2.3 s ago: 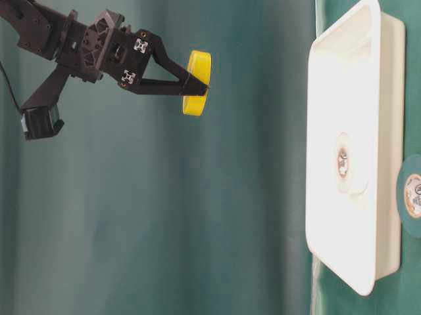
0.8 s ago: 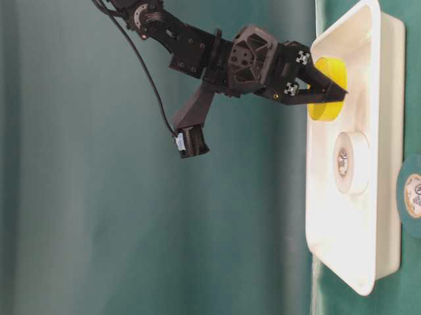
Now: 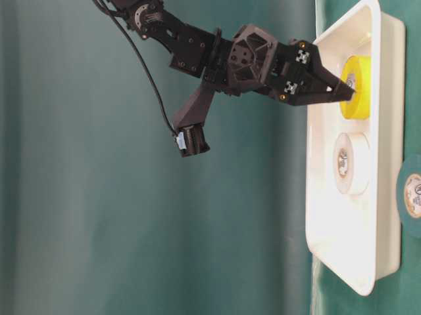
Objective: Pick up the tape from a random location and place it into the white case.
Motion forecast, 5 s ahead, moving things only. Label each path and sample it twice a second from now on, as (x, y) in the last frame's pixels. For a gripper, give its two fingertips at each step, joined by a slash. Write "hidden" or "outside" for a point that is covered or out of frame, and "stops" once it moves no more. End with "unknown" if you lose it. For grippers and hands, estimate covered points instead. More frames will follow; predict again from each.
right gripper: (354, 94)/(345, 95) (267, 85)/(261, 86) (238, 86)/(231, 88) (247, 94)/(225, 103) (183, 22)/(174, 43) outside outside outside outside outside outside

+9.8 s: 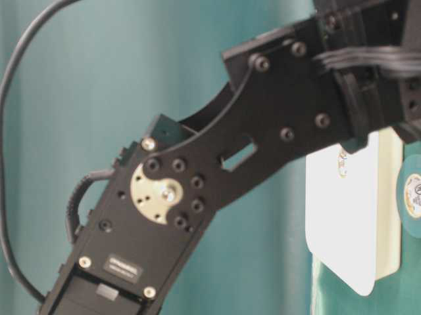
black tape roll: hidden hidden hidden (382, 29) (288, 28) (259, 28) (255, 47) (238, 133) (228, 262) (221, 305) (216, 292)
left gripper: outside outside outside (371, 6)/(358, 16) (274, 3)/(265, 13) (247, 3)/(238, 12) (245, 24)/(236, 30) (238, 113)/(228, 108) (235, 249)/(225, 232) (228, 302)/(220, 287) (224, 288)/(216, 277)

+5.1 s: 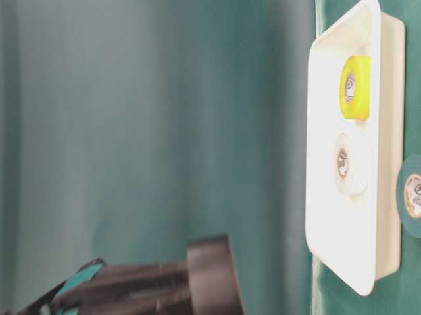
black tape roll: (216, 287) (226, 233) (227, 219) (227, 217) (227, 217) (228, 218) (275, 225) (329, 230) (340, 232) (359, 230) (365, 225)
left gripper: (224, 282)/(216, 272) (231, 234)/(227, 229) (232, 222)/(229, 219) (232, 220)/(228, 218) (232, 220)/(228, 218) (233, 221)/(229, 218) (279, 228)/(276, 226) (331, 232)/(327, 230) (341, 232)/(338, 231) (338, 230)/(333, 229) (343, 228)/(336, 226)

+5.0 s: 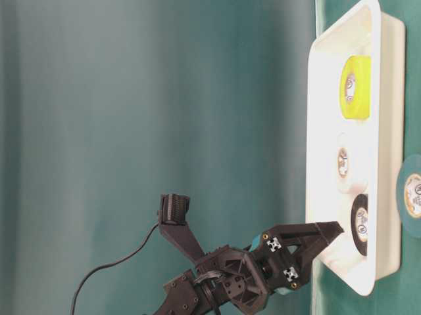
left gripper: (343, 228)/(336, 226) (286, 217)/(280, 215) (284, 217)/(278, 215) (305, 222)/(282, 217) (287, 237)/(264, 225) (224, 272)/(207, 257) (159, 314)/(151, 310) outside outside outside outside

